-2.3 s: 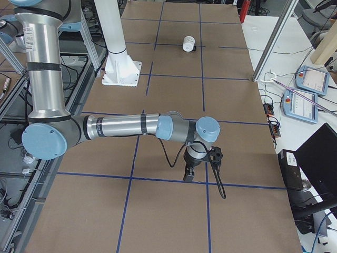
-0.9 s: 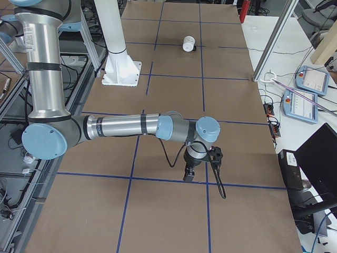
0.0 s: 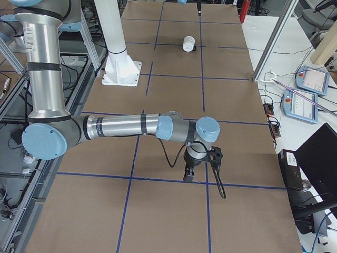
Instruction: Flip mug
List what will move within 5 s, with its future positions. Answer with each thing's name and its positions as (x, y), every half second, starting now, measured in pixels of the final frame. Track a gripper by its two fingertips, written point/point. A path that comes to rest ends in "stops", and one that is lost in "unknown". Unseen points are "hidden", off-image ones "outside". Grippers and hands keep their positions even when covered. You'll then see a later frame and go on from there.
robot's left gripper: (197, 18)/(197, 19) (194, 25)/(194, 24) (190, 33)/(191, 31) (189, 38)/(190, 35) (188, 41)/(189, 38) (187, 42)/(188, 40) (187, 43)/(187, 42) stops

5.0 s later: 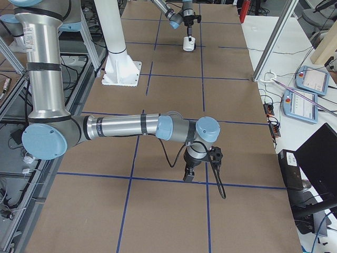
white mug with black handle: (189, 44) (190, 44) (191, 45) (191, 50) (192, 57) (191, 62) (189, 65) (187, 68) (185, 70) stops
robot's left gripper: (188, 44)/(188, 43) (188, 44)/(188, 44) (191, 45)/(191, 45) (195, 49)/(195, 49) (194, 57)/(194, 57) (190, 67)/(190, 67) (188, 70)/(188, 71) (185, 72)/(185, 73) (182, 74)/(182, 75) (183, 71)/(181, 77) (188, 58)/(185, 66)

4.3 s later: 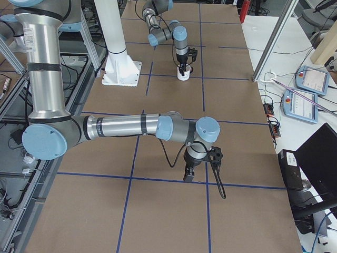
robot's left gripper: (183, 73)/(181, 76) (185, 65)/(183, 72) (193, 49)/(189, 55) (202, 33)/(197, 39) (207, 18)/(202, 23) (201, 4)/(199, 9) outside/(194, 3) outside/(189, 2) outside/(186, 1) stops

